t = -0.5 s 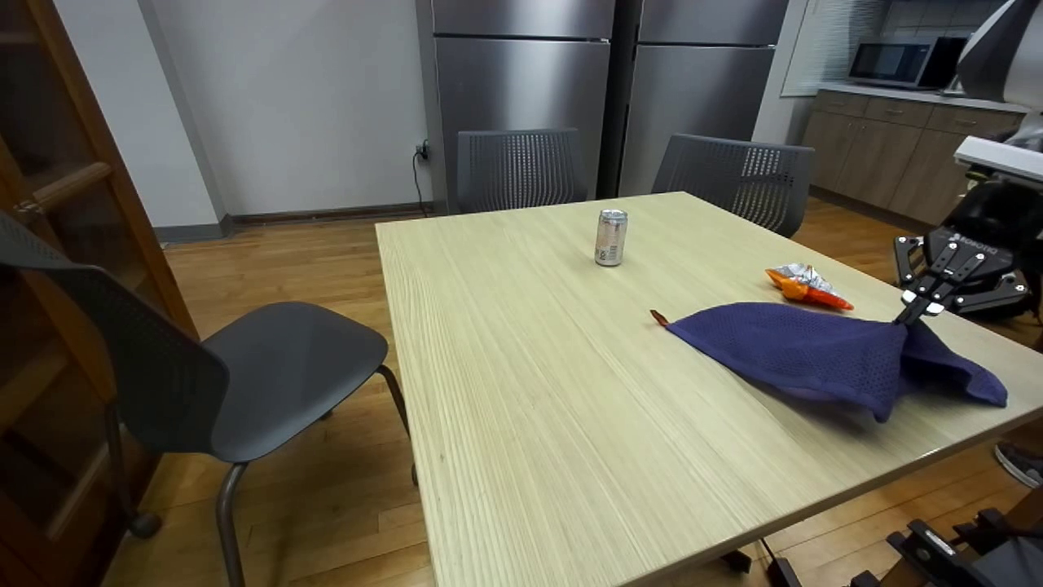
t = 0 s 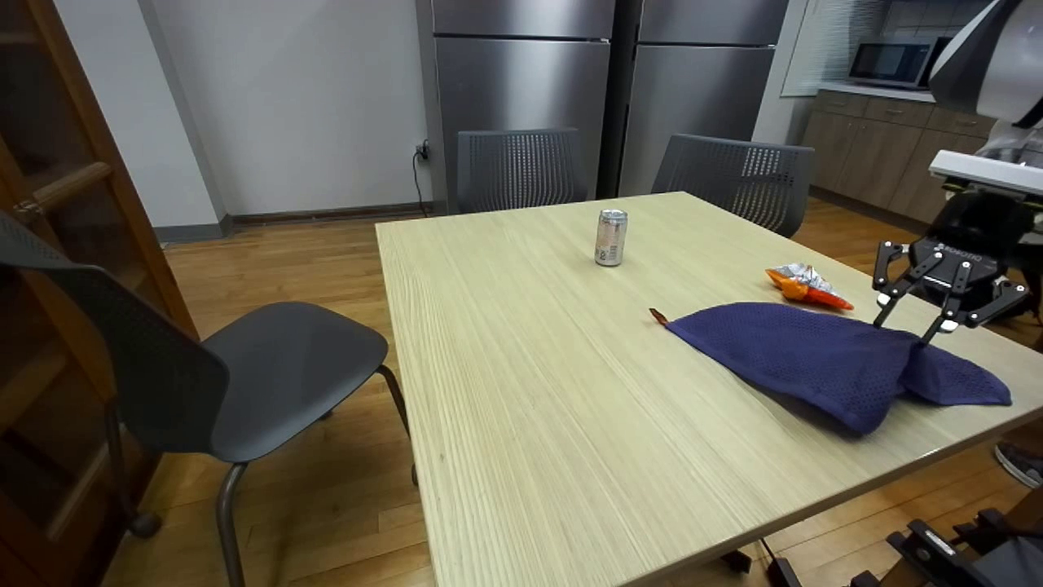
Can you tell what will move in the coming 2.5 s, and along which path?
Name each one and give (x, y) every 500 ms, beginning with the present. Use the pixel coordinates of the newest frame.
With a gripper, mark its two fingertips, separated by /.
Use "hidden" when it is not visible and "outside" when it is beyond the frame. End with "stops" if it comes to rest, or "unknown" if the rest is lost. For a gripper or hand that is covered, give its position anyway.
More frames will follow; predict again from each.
gripper: (922, 347)/(881, 329) (952, 348)/(866, 313) (928, 343)/(847, 308) (910, 336)/(835, 302) (902, 319)/(829, 285) (893, 310)/(823, 276)

